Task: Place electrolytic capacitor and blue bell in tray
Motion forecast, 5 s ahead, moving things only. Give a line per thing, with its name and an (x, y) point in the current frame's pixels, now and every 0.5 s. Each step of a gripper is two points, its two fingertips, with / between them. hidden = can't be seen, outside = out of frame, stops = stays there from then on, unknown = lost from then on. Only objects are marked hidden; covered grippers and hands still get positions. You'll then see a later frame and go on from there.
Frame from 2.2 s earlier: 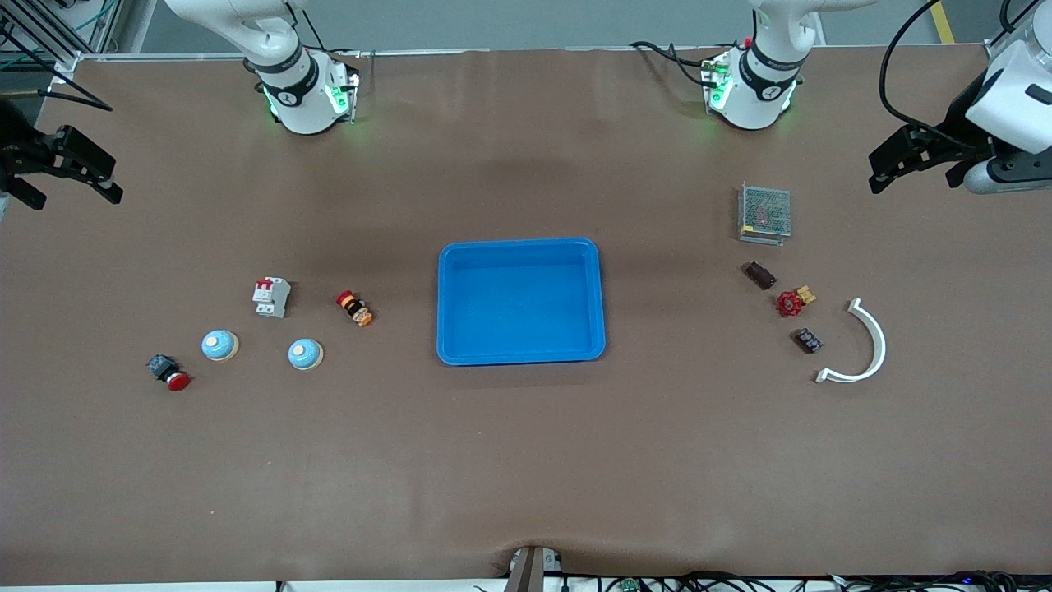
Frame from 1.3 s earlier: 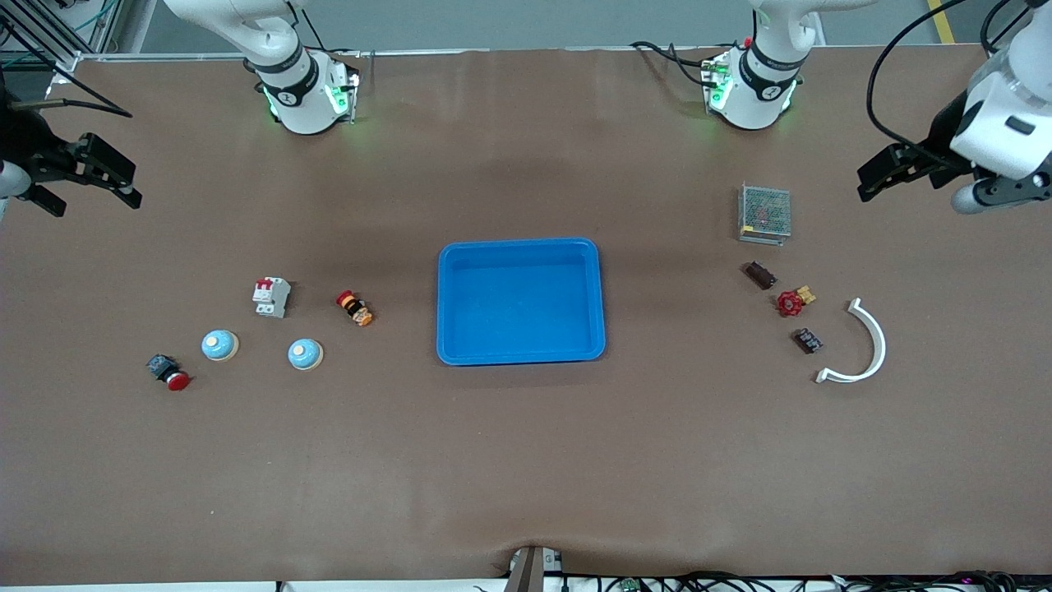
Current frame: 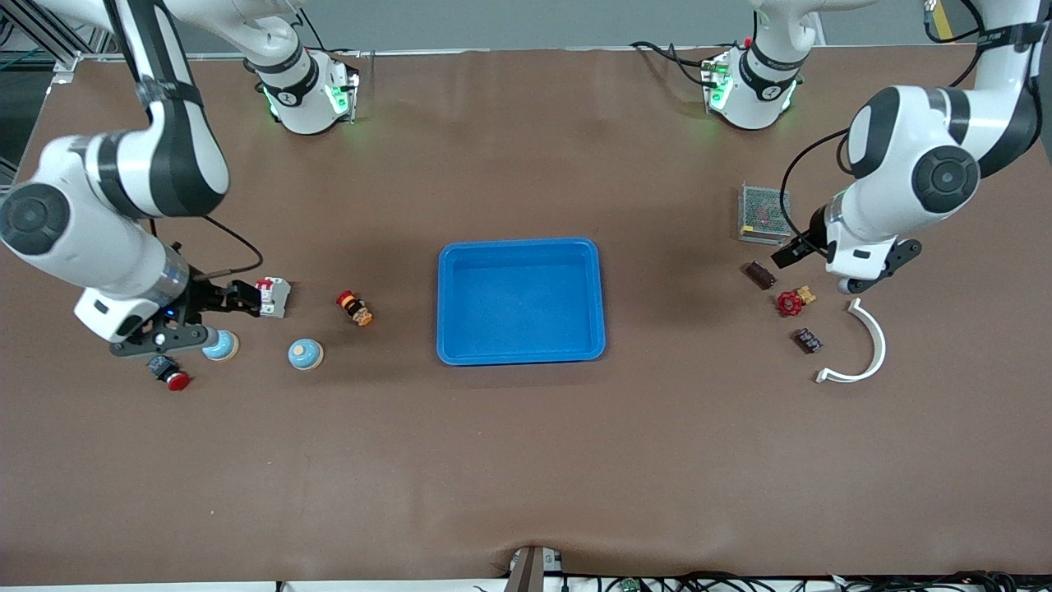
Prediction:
light blue bell: (304, 354) (304, 354) (304, 354) (304, 354) (304, 354) (304, 354) (304, 354) (304, 354) (304, 354) (307, 356) (347, 339)
dark brown cylindrical capacitor: (759, 275) (759, 275) (759, 275) (759, 275) (759, 275) (739, 279) (715, 285) (674, 287) (636, 288) (603, 286) (575, 281)
robot's left gripper: (779, 258)/(819, 231) (772, 275)/(805, 248) (764, 285)/(789, 262) (760, 288)/(781, 267) (761, 283)/(772, 272) (753, 286)/(761, 276) (715, 295)/(722, 284) (674, 296)/(679, 284) (641, 298)/(646, 285) (608, 295)/(611, 281) (577, 289)/(578, 276)
robot's right gripper: (203, 321)/(256, 313) (235, 346)/(284, 335) (254, 347)/(300, 335) (280, 346)/(323, 333) (282, 355)/(324, 341) (279, 363)/(321, 349) (278, 363)/(320, 349) (281, 364)/(322, 349) (290, 363)/(319, 353) (291, 361)/(320, 351) (336, 338)/(368, 336)

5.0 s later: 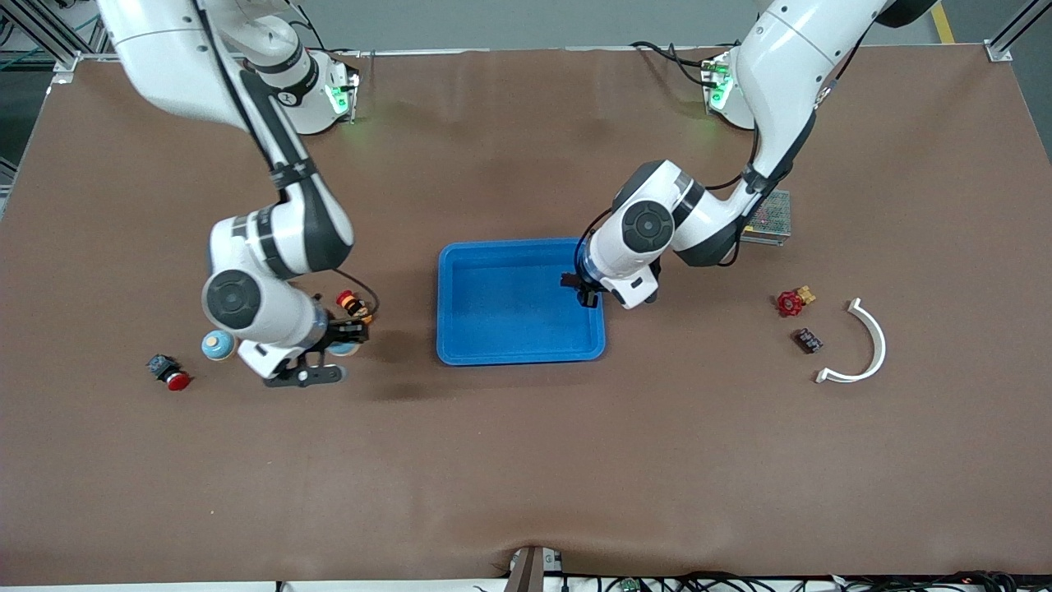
light blue bell: (342, 340) (411, 317) (438, 306) (466, 294) (478, 288) stops
robot's left gripper: (578, 289)/(579, 276) (569, 283)/(570, 270) (571, 302)/(574, 264) (614, 325)/(617, 280) (660, 344)/(669, 299) (692, 350)/(706, 306) (732, 350)/(751, 310) (758, 349)/(784, 314) (778, 353)/(804, 321) (793, 352)/(819, 322) (801, 346)/(816, 329)
robot's right gripper: (329, 340)/(361, 338) (398, 310)/(430, 315) (441, 296)/(470, 303) (453, 289)/(481, 295) (468, 280)/(496, 286) (463, 279)/(499, 287) (464, 268)/(504, 276) (434, 248)/(480, 254) (346, 277)/(398, 272) (247, 313)/(300, 297) (182, 334)/(234, 309)

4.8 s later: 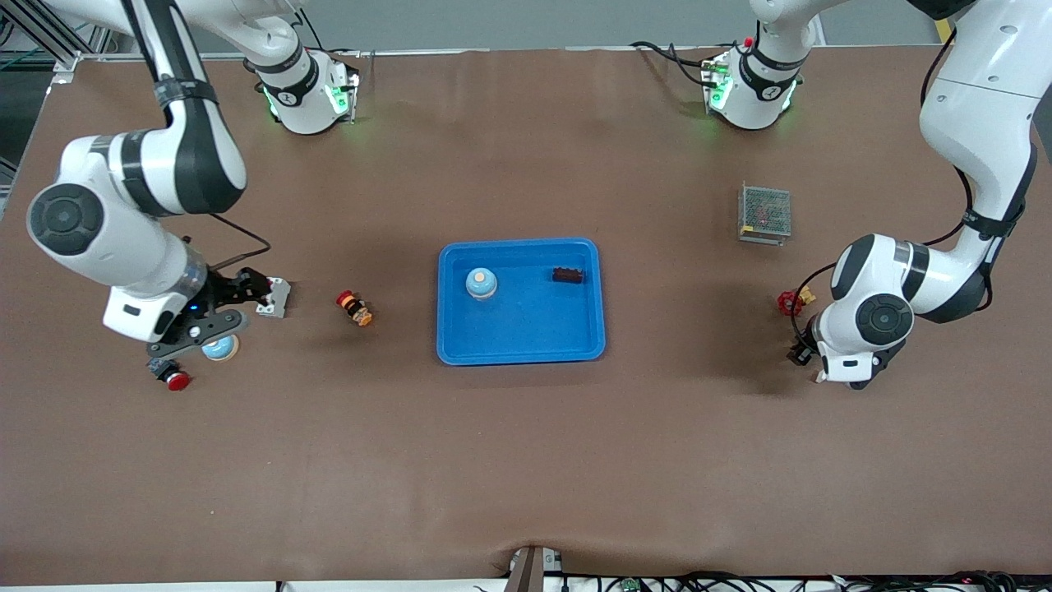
light blue bell: (219, 345) (219, 345) (219, 345) (219, 345) (219, 345) (219, 345) (220, 345) (220, 345) (221, 345) (226, 349) (249, 351)
robot's left gripper: (798, 351)/(822, 324) (801, 344)/(811, 332) (767, 346)/(777, 334) (723, 343)/(731, 330) (662, 335)/(669, 321) (619, 327)/(625, 313) (582, 323)/(586, 308) (573, 323)/(576, 308) (570, 338)/(575, 305) (582, 359)/(588, 315) (627, 351)/(649, 307)
robot's right gripper: (212, 323)/(264, 302) (168, 342)/(216, 314) (167, 353)/(207, 321) (179, 358)/(215, 326) (191, 356)/(226, 325) (197, 360)/(231, 329) (201, 360)/(234, 330) (204, 360)/(236, 330) (209, 359)/(234, 335) (217, 360)/(240, 339) (221, 372)/(246, 349)

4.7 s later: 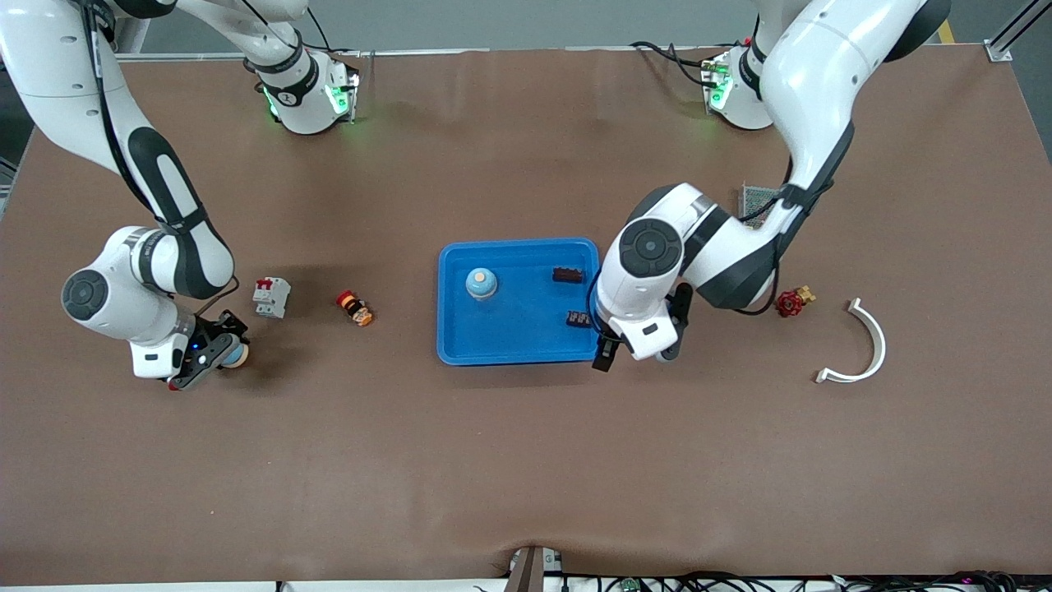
light blue bell: (230, 352) (268, 350) (314, 347) (397, 337) (450, 332) (466, 328) (477, 325) stops
robot's left gripper: (601, 359)/(613, 314) (665, 344)/(694, 301) (719, 324)/(761, 286) (809, 302)/(868, 277) (879, 262)/(950, 248) (908, 220)/(979, 209) (908, 200)/(979, 190) stops
robot's right gripper: (220, 364)/(243, 342) (233, 370)/(260, 348) (300, 353)/(333, 339) (394, 325)/(429, 320) (434, 330)/(467, 328) (454, 325)/(486, 323) (463, 324)/(494, 321) stops

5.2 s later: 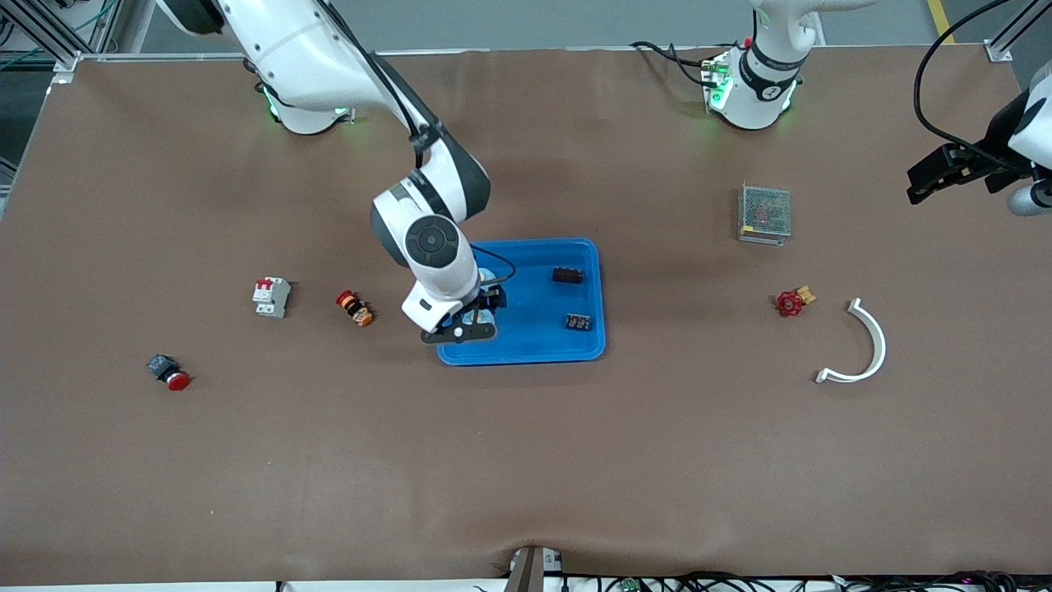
robot's right gripper: (447, 314)/(492, 310) (422, 273)/(472, 268) (379, 219)/(434, 213) (276, 205)/(336, 194) (167, 213)/(228, 205) (134, 213)/(196, 209) (91, 211)/(155, 211) (43, 203)/(111, 205) stops

